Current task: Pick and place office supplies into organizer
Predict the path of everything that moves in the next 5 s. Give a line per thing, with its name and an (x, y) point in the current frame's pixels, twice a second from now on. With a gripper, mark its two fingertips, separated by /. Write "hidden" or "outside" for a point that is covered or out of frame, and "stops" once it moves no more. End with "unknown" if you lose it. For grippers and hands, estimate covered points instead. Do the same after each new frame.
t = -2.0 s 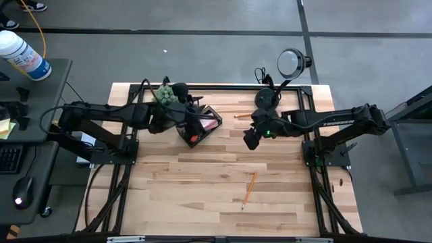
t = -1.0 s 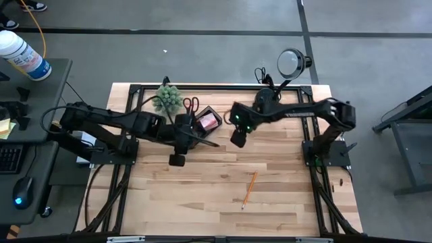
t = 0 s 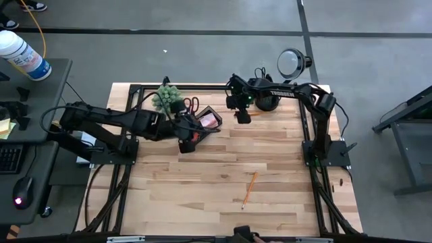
orange pencil: (252, 115) (252, 115) (252, 115) (252, 115) (252, 115) (252, 115) (252, 116) (245, 115) (235, 111) (236, 102) (240, 97)
robot's left gripper: (197, 119)/(199, 126) (201, 109)/(201, 116) (201, 108)/(201, 115) (201, 108)/(202, 115) (201, 108)/(202, 115) (200, 108)/(201, 115) (200, 108)/(201, 115) (200, 108)/(201, 115) (190, 108)/(191, 115) (175, 97)/(177, 104) (178, 99)/(180, 106)
robot's right gripper: (234, 116)/(233, 108) (234, 117)/(233, 110) (236, 120)/(235, 113) (236, 119)/(235, 114) (236, 120)/(236, 115) (236, 119)/(235, 116) (235, 118)/(235, 118) (230, 113)/(230, 113) (216, 97)/(216, 97) (219, 95)/(219, 94) (231, 97)/(233, 93)

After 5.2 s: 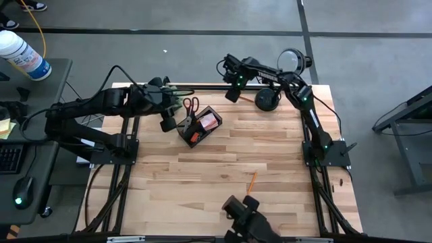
orange pencil: (240, 97) (241, 97) (241, 97) (239, 98) (237, 99) (236, 100) (233, 105) (229, 112) (228, 115) stops
robot's right gripper: (233, 95)/(236, 92) (238, 97)/(241, 94) (239, 98)/(240, 96) (238, 100)/(239, 98) (238, 100)/(238, 99) (237, 101)/(237, 101) (236, 101)/(236, 101) (224, 106)/(225, 105) (227, 113)/(228, 110) (236, 118)/(238, 114) (236, 117)/(238, 113)

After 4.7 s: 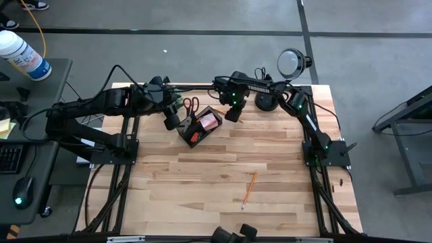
orange pencil: (228, 115) (228, 115) (228, 115) (228, 115) (227, 115) (226, 116) (228, 119) (227, 112) (221, 105) (210, 85) (197, 54)
robot's left gripper: (181, 97)/(184, 103) (181, 97)/(184, 103) (179, 92)/(182, 99) (182, 90)/(185, 97) (182, 90)/(186, 96) (182, 90)/(186, 96) (182, 90)/(186, 96) (182, 90)/(186, 96) (182, 90)/(185, 96) (181, 90)/(185, 96) (186, 83)/(190, 89)
robot's right gripper: (239, 116)/(240, 113) (236, 117)/(238, 114) (240, 120)/(241, 117) (244, 124)/(246, 121) (241, 125)/(242, 122) (239, 127)/(240, 126) (240, 127)/(240, 127) (241, 117)/(241, 117) (236, 115)/(236, 115) (225, 99)/(225, 99) (211, 68)/(211, 68)

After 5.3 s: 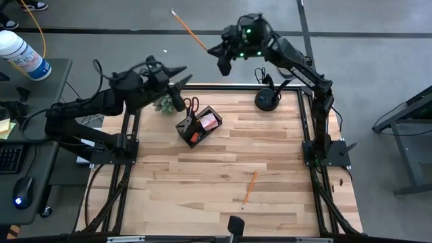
orange pencil: (191, 32) (180, 50) (181, 64) (196, 125) (219, 170) stops
robot's left gripper: (187, 68)/(192, 75) (171, 44)/(177, 50) (176, 48)/(181, 56) (178, 51)/(181, 56) (183, 58)/(183, 58) (183, 58)/(183, 58) (198, 113)/(198, 116) (188, 139)/(187, 142) (169, 145)/(168, 147) (174, 149)/(174, 151) (175, 148)/(174, 151)
robot's right gripper: (208, 53)/(208, 53) (200, 66)/(200, 66) (197, 68)/(197, 68) (197, 71)/(197, 71) (197, 71)/(197, 71) (197, 71)/(197, 71) (213, 115)/(212, 114) (227, 141)/(229, 139) (233, 158)/(235, 157) (250, 163)/(252, 162) (253, 176)/(255, 176)

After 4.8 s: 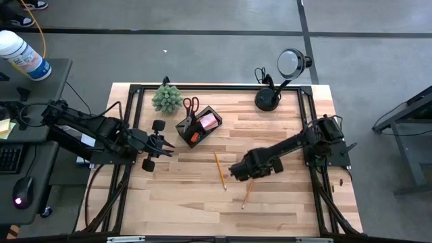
robot's left gripper: (175, 148)/(174, 151) (175, 148)/(174, 151) (175, 148)/(174, 151) (177, 147)/(177, 150) (183, 153)/(183, 156) (183, 160)/(183, 163) stops
robot's right gripper: (260, 173)/(262, 172) (250, 190)/(251, 190) (249, 203)/(249, 202) (251, 197)/(250, 196) (247, 204)/(244, 203) (244, 204)/(239, 202) (247, 210)/(242, 208) (246, 211)/(242, 209) (246, 210)/(241, 208) (245, 209)/(241, 207) (245, 210)/(244, 210)

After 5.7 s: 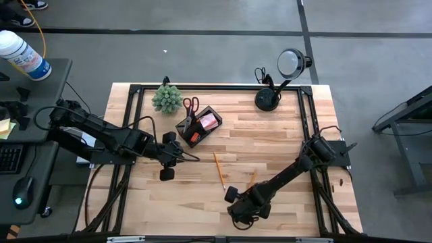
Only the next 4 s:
orange pencil: (249, 189) (246, 187) (241, 187) (234, 184) hidden (190, 148) hidden hidden hidden
robot's left gripper: (183, 159)/(183, 162) (181, 160)/(181, 162) (177, 169)/(177, 171) (176, 171)/(175, 173) (170, 180)/(170, 183) (168, 189)/(168, 192) (171, 193)/(170, 195) stops
robot's right gripper: (243, 206)/(243, 206) (241, 202)/(241, 202) (233, 202)/(233, 202) (227, 193)/(227, 193) (200, 172)/(200, 172) (173, 128)/(173, 128) (174, 109)/(174, 109) (172, 120)/(172, 120) (175, 121)/(175, 121)

